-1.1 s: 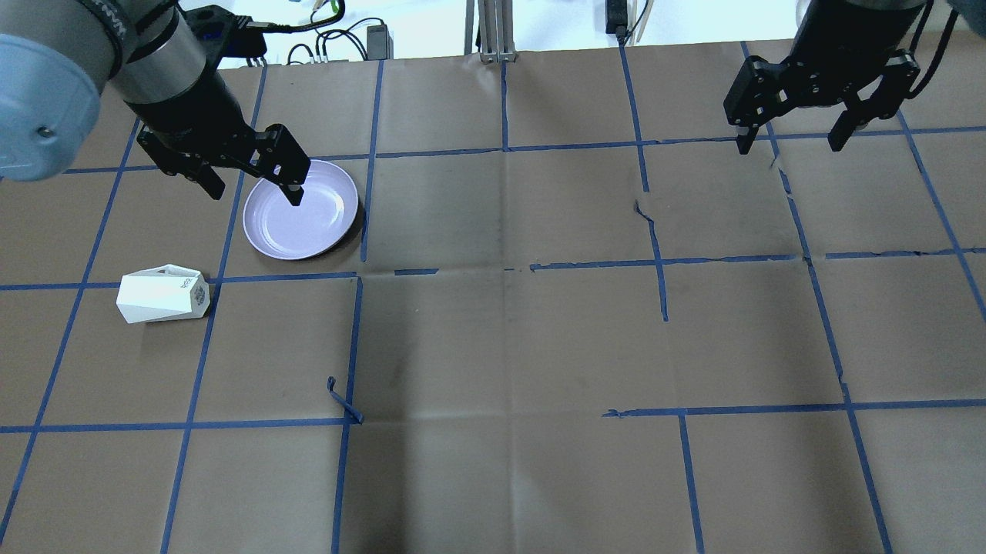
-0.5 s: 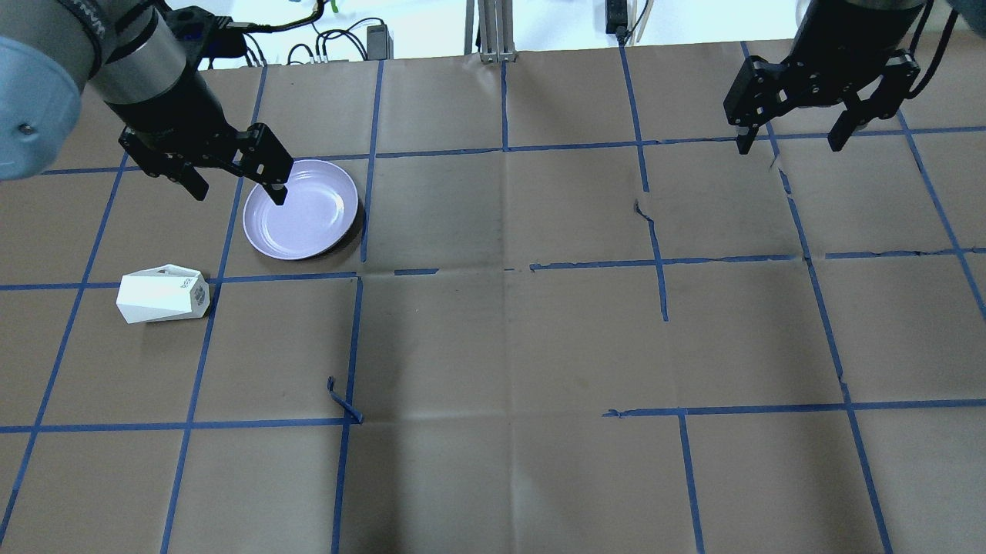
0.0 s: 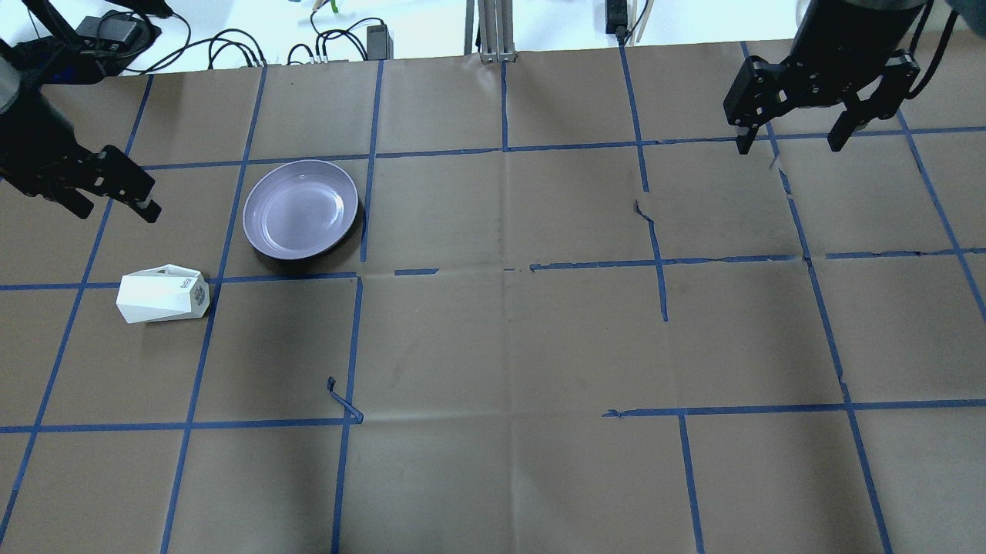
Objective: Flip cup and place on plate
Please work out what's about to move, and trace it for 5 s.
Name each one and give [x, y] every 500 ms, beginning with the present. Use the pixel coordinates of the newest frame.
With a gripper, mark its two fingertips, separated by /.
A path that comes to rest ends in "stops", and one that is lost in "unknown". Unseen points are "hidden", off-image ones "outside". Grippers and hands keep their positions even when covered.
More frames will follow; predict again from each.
white faceted cup: [162, 294] [162, 294] [162, 294] [162, 294] [162, 294] [158, 290] [143, 275] [134, 250] [164, 208] [223, 183] [270, 193]
robot's left gripper: [92, 214]/[156, 217] [31, 251]/[84, 244] [52, 271]/[87, 257] [97, 282]/[116, 267] [133, 287]/[143, 271] [153, 291]/[157, 280] [133, 271]/[133, 269] [114, 234]/[115, 233] [162, 194]/[164, 194] [243, 173]/[245, 174] [288, 190]/[289, 191]

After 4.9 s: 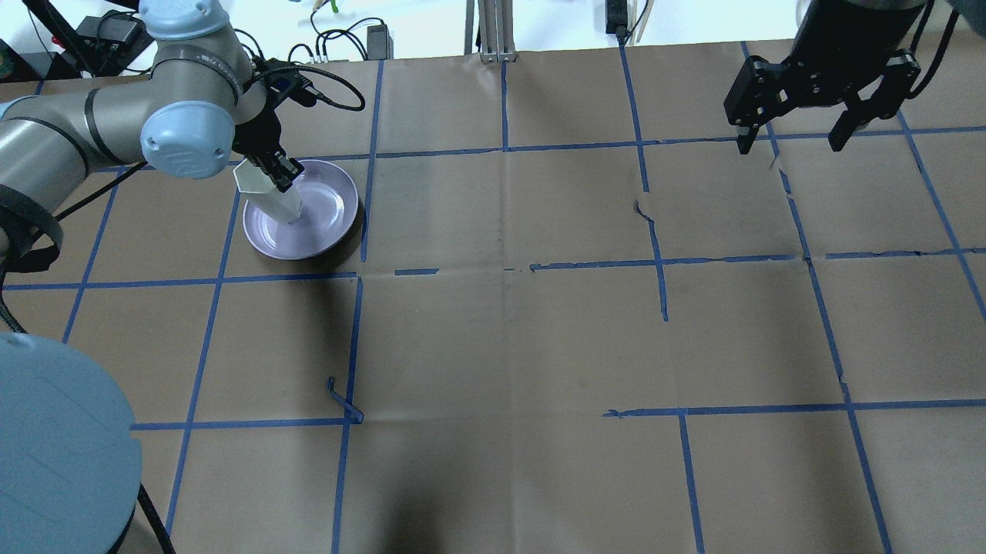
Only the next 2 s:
white faceted cup: [268, 191] [281, 204] [287, 209] stops
robot's left gripper: [282, 187]/[284, 188] [298, 200]/[299, 201] [298, 200]/[303, 203] [271, 183]/[304, 201] [219, 181]/[282, 196]

